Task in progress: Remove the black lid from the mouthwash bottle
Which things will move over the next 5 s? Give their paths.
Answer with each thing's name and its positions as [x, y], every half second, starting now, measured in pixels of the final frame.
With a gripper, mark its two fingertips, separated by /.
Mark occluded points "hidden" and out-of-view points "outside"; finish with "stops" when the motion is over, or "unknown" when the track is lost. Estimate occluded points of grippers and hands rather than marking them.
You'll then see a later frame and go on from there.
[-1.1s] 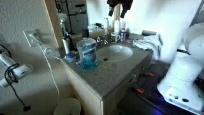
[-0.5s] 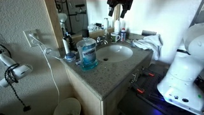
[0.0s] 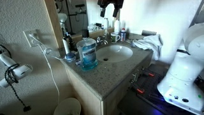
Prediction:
black bottle lid: [85, 33] [85, 33] [85, 33] [85, 33] [85, 33] [85, 33] [85, 32] [85, 28] [85, 22] [93, 17] [102, 29]
gripper: [113, 17]/[102, 16] [99, 17]/[89, 19] [91, 23]/[80, 26] [90, 27]/[79, 30] [90, 28]/[80, 31] [88, 31]/[83, 33] [88, 31]/[83, 33] [87, 26]/[81, 28] [87, 19]/[81, 21] [95, 15]/[89, 16] [106, 26]/[101, 27]

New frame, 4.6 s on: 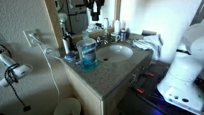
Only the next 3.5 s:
black bottle lid: [95, 17] [104, 32] [105, 47] [104, 56] [103, 65] [103, 67] stops
gripper: [98, 15]/[92, 16] [107, 30]/[101, 31] [108, 45]/[103, 46] [108, 55]/[103, 57] [106, 63]/[101, 65] [108, 65]/[99, 67] [108, 59]/[98, 62] [110, 43]/[100, 44]

